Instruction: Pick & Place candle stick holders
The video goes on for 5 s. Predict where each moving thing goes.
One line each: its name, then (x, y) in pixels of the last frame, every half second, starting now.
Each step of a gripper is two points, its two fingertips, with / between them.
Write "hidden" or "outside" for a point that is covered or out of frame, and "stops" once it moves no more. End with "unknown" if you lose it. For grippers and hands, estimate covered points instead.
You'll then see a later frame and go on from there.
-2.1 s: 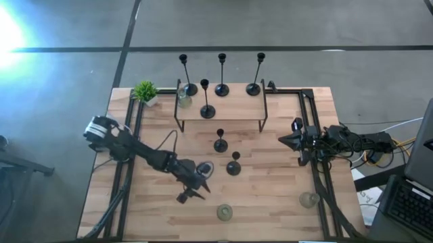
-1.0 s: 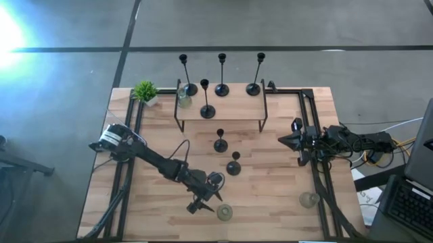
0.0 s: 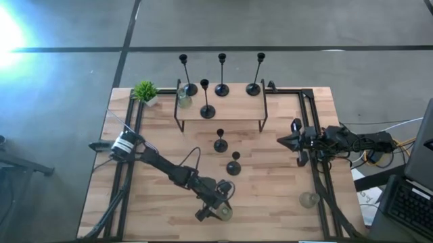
clear glass candle holder: (225, 213) (225, 213) (226, 209) (221, 200) (207, 173) (193, 146) (188, 125) (189, 117) (195, 117) (199, 118) (207, 118)
robot's left gripper: (230, 211)/(222, 221) (231, 213)/(225, 221) (232, 210)/(228, 215) (228, 200)/(225, 205) (212, 169)/(212, 176) (194, 139)/(197, 145) (189, 119)/(192, 124) (189, 107)/(193, 111) (197, 110)/(201, 114) (200, 110)/(204, 114) (208, 117)/(211, 122)
robot's right gripper: (277, 141)/(277, 141) (277, 141)/(277, 141) (277, 141)/(277, 141) (277, 141)/(277, 141) (277, 137)/(277, 137) (280, 127)/(280, 127) stops

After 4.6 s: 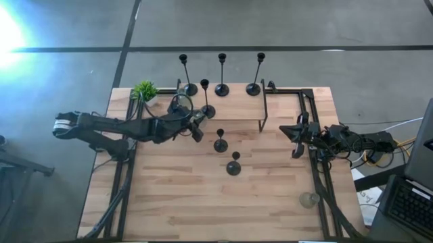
clear glass candle holder: (200, 118) (209, 117) (219, 117) (224, 114) (225, 113) (222, 121) (217, 129) (215, 131) (216, 133) (208, 159) (207, 167)
robot's left gripper: (201, 110)/(205, 115) (210, 117)/(213, 122) (224, 115)/(227, 120) (228, 106)/(231, 111) (229, 108)/(232, 113) (230, 116)/(233, 121) (219, 123)/(222, 129) (219, 124)/(222, 130) (220, 127)/(222, 133) (215, 154)/(215, 160) (212, 163)/(211, 169)
robot's right gripper: (280, 127)/(280, 127) (280, 127)/(280, 127) (280, 127)/(280, 127) (280, 127)/(280, 127) (280, 127)/(280, 127) (280, 127)/(280, 127) (280, 127)/(280, 127) (281, 126)/(281, 126) (275, 129)/(275, 129) (252, 144)/(252, 144) (253, 145)/(253, 145)

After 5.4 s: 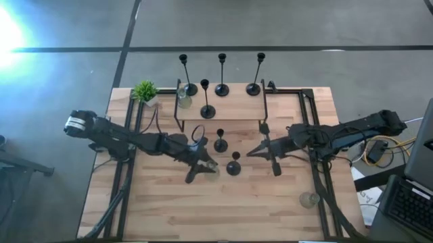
clear glass candle holder: (212, 171) (216, 167) (216, 169) (216, 171) (219, 173) (219, 173) (219, 172) (218, 166) (223, 150) (242, 120) (252, 105)
robot's left gripper: (217, 165)/(216, 170) (223, 160)/(222, 166) (222, 164)/(220, 170) (224, 163)/(223, 168) (226, 165)/(225, 170) (227, 165)/(225, 170) (227, 163)/(224, 171) (224, 163)/(219, 175) (211, 146)/(210, 160) (198, 132)/(200, 145) (189, 123)/(193, 136)
robot's right gripper: (247, 155)/(247, 155) (232, 165)/(232, 165) (228, 168)/(226, 163) (227, 169)/(224, 163) (225, 169)/(222, 165) (224, 168)/(224, 168) (224, 167)/(224, 167) (225, 164)/(225, 164) (229, 148)/(229, 148) (250, 114)/(250, 114) (256, 101)/(256, 101)

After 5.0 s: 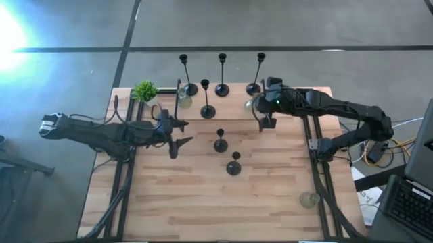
robot's right gripper: (256, 101)/(256, 101) (258, 96)/(258, 96) (255, 97)/(255, 97) (257, 96)/(257, 96) (259, 95)/(259, 95) (257, 97)/(257, 96) (258, 97)/(259, 93) (255, 106)/(256, 100) (258, 122)/(258, 117) (269, 144)/(269, 142) (269, 151)/(269, 150)

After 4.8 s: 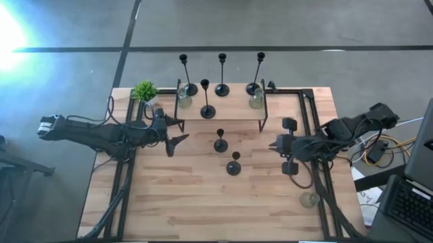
clear glass candle holder: (309, 200) (309, 200) (309, 200) (309, 200) (309, 200) (309, 200) (308, 199) (307, 199) (306, 198) (296, 191) (289, 186)
robot's right gripper: (270, 148)/(270, 147) (263, 154)/(263, 153) (261, 152)/(262, 148) (272, 165)/(273, 160) (300, 191)/(301, 188) (315, 197)/(316, 194) (319, 199)/(320, 196) (324, 204)/(325, 201) (317, 205)/(318, 202) (303, 195)/(304, 192) (293, 188)/(297, 183)

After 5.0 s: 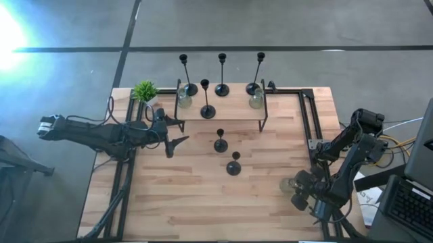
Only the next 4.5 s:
clear glass candle holder: (289, 186) (285, 182) (283, 182) (281, 178) (273, 162) (260, 135) (245, 112) (230, 100) stops
robot's left gripper: (185, 121)/(189, 135) (185, 121)/(189, 135) (185, 122)/(189, 135) (185, 122)/(189, 135) (185, 121)/(189, 135) (175, 119)/(180, 131) stops
robot's right gripper: (293, 188)/(297, 183) (286, 184)/(291, 177) (281, 182)/(285, 176) (279, 180)/(282, 176) (271, 162)/(274, 158) (265, 132)/(268, 127) (244, 108)/(246, 103) (227, 100)/(229, 95) stops

